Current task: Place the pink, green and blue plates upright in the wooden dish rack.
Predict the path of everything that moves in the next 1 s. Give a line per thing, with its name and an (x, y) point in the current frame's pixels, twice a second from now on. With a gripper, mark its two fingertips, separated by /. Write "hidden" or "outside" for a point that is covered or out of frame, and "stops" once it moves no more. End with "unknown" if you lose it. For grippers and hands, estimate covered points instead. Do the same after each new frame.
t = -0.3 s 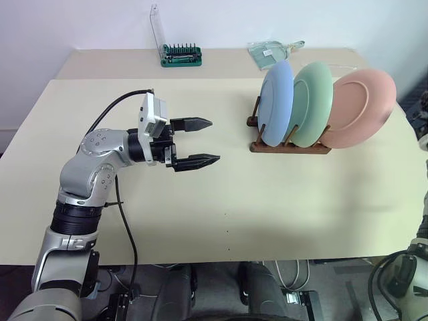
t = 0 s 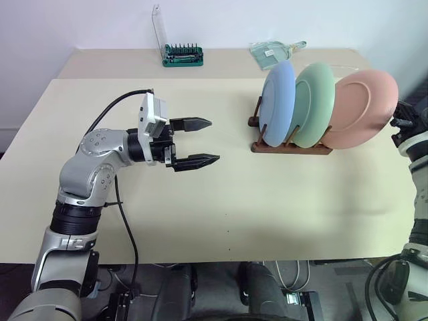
pink plate: (358, 109) (348, 107) (344, 106)
right gripper: (392, 107)/(397, 101) (374, 98)/(380, 92) (390, 82)/(393, 75)

